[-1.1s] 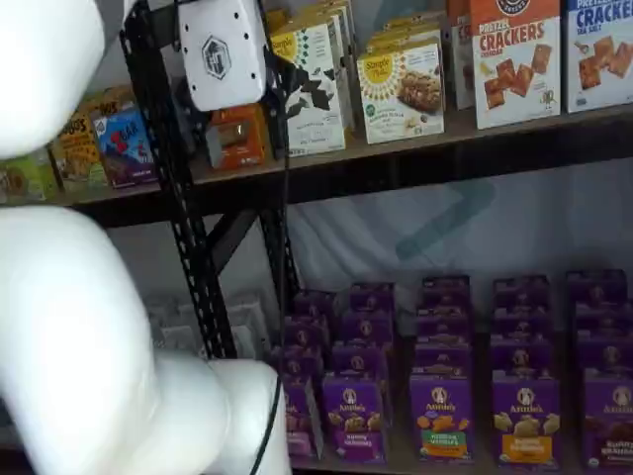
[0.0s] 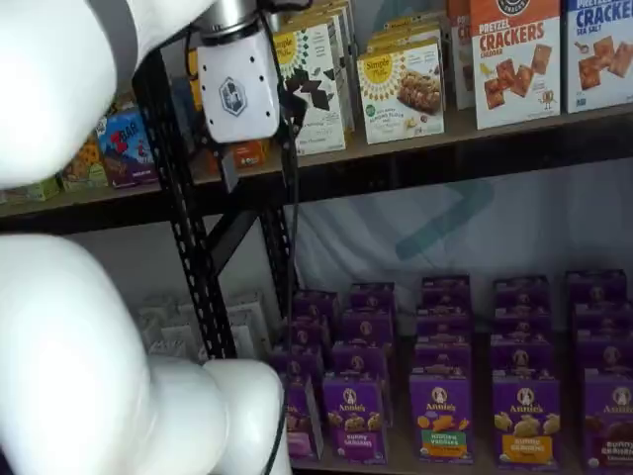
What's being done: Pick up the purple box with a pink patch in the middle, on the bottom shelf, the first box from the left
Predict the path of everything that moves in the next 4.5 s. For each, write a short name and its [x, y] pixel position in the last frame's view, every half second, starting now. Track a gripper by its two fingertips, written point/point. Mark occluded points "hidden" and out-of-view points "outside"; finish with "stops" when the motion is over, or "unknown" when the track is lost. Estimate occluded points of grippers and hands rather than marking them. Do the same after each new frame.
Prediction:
gripper: [234, 183]/[288, 179] [252, 227]/[304, 224] [270, 260]/[320, 255] [278, 283]/[325, 280] [290, 312]/[335, 309] [300, 342]/[344, 337] [296, 366]/[338, 364] [293, 381]/[333, 381] [294, 395]/[333, 396] [286, 399]/[323, 400]

